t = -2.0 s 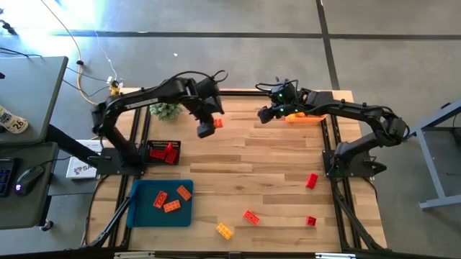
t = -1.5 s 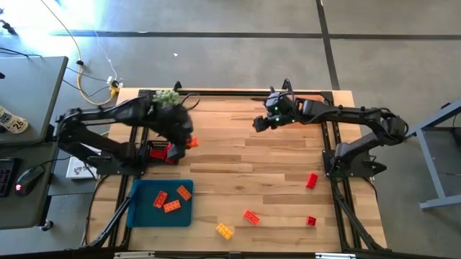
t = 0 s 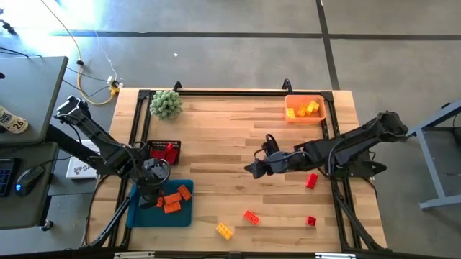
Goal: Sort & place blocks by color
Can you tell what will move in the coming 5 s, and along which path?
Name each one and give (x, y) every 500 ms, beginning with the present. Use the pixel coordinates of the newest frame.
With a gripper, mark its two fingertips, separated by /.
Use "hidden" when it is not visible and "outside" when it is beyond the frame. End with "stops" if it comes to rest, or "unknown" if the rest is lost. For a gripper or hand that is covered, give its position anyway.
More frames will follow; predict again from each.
red-orange brick: (160, 199) hidden hidden (151, 195) stops
robot's left gripper: (163, 188)/(163, 196) (162, 189)/(162, 198) (166, 188)/(166, 198) (169, 186)/(169, 195) (171, 186)/(171, 195) (172, 185)/(172, 193) (173, 185)/(174, 194) (176, 188)/(177, 196) stops
robot's right gripper: (245, 168)/(251, 166) (236, 168)/(239, 164) (239, 172)/(243, 165) (248, 193)/(254, 186) (276, 199)/(281, 191) (299, 202)/(304, 192) (307, 219)/(311, 210) (312, 226)/(313, 216) stops

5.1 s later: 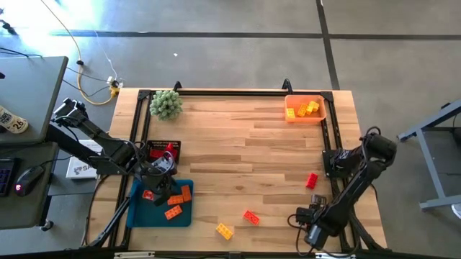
small red brick: hidden hidden hidden (254, 193) (235, 169) (224, 143) (222, 126) (218, 116) (218, 112) (218, 109) (217, 107)
robot's left gripper: (177, 185)/(178, 194) (177, 185)/(178, 194) (180, 182)/(181, 190) (192, 173)/(193, 181) (206, 154)/(208, 159) (209, 139)/(212, 140) (210, 128)/(211, 125) (217, 117)/(217, 114) (216, 113)/(216, 109) (214, 107)/(214, 103) (214, 106)/(213, 103)
robot's right gripper: (310, 226)/(311, 217) (309, 226)/(310, 220) (287, 220)/(289, 216) (252, 200)/(254, 197) (228, 173)/(230, 169) (221, 147)/(222, 142) (218, 129)/(219, 123) (214, 122)/(215, 116) (213, 120)/(215, 114) (215, 113)/(217, 107) (214, 112)/(215, 107)

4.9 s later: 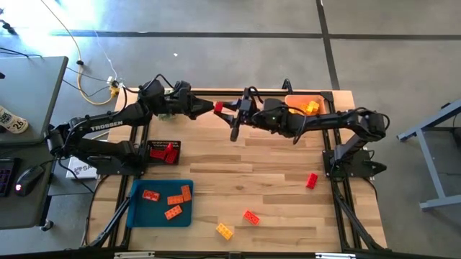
small red brick: (218, 106) (212, 107) (210, 109) (208, 111) (205, 113) (203, 116) hidden hidden hidden hidden hidden
robot's left gripper: (214, 107)/(213, 103) (214, 106)/(213, 103) (214, 109)/(213, 106) (214, 110)/(214, 108) (214, 112)/(213, 111) (211, 110)/(210, 110) (192, 125)/(194, 125) (167, 141)/(171, 143) (164, 147)/(167, 149) (165, 151)/(169, 154) (164, 152)/(170, 156)
robot's right gripper: (214, 111)/(216, 106) (209, 112)/(211, 106) (205, 113)/(206, 107) (205, 113)/(207, 106) (206, 115)/(210, 105) (209, 115)/(213, 105) (213, 117)/(217, 107) (214, 122)/(219, 114) (218, 141)/(223, 134) (225, 166)/(230, 159) (245, 184)/(253, 178)

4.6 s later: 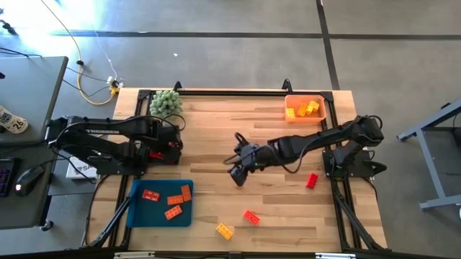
robot's left gripper: (165, 151)/(169, 154) (164, 152)/(170, 156) (165, 151)/(170, 155) (164, 152)/(170, 156) (164, 154)/(171, 158) (169, 155)/(176, 159) (171, 160)/(177, 165) (172, 162)/(179, 166) (179, 162)/(185, 166) stops
robot's right gripper: (228, 171)/(234, 164) (247, 188)/(255, 182) (248, 203)/(255, 197) (254, 202)/(260, 193) (258, 197)/(263, 188) (248, 206)/(254, 198) (251, 214)/(257, 206) (255, 218)/(260, 209) (248, 224)/(253, 216) stops

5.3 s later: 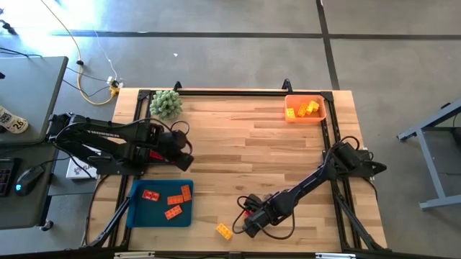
red-orange brick: (251, 216) (236, 201) (222, 188) (211, 176) (209, 175) (207, 174) (197, 190) (177, 205) (168, 200) (168, 193) (167, 191)
robot's left gripper: (183, 162)/(189, 165) (192, 166)/(197, 169) (202, 170)/(207, 171) (202, 173)/(207, 174) (203, 171)/(207, 172) (205, 172)/(206, 172) (197, 186)/(198, 188) (174, 202)/(175, 204) (163, 198)/(165, 201) (160, 195)/(164, 200) (160, 195)/(165, 200)
robot's right gripper: (253, 218)/(256, 214) (239, 212)/(242, 207) (224, 190)/(226, 185) (212, 181)/(214, 176) (207, 178)/(209, 173) (207, 179)/(210, 173) (210, 199)/(216, 189) (219, 210)/(226, 201) (217, 222)/(223, 213) (219, 226)/(226, 217) (219, 226)/(225, 217)

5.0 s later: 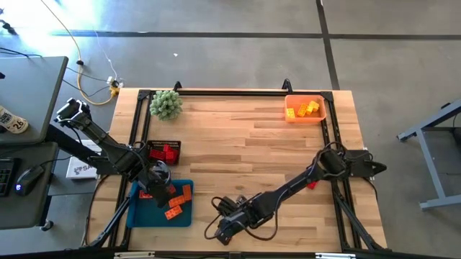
robot's left gripper: (160, 195)/(165, 200) (162, 193)/(166, 199) (163, 191)/(168, 197) (163, 191)/(168, 197) (163, 191)/(168, 197) (163, 191)/(168, 197) (163, 191)/(168, 197) (165, 190)/(169, 196) (173, 188)/(177, 194) (179, 180)/(184, 185) (184, 169)/(190, 173)
robot's right gripper: (219, 226)/(225, 217) (222, 232)/(227, 222) (224, 236)/(230, 226) (229, 229)/(236, 220) (233, 217)/(240, 208) (234, 218)/(241, 209) (237, 216)/(241, 212) (239, 206)/(243, 202) (242, 172)/(245, 167) (254, 134)/(257, 129) (279, 114)/(283, 110)

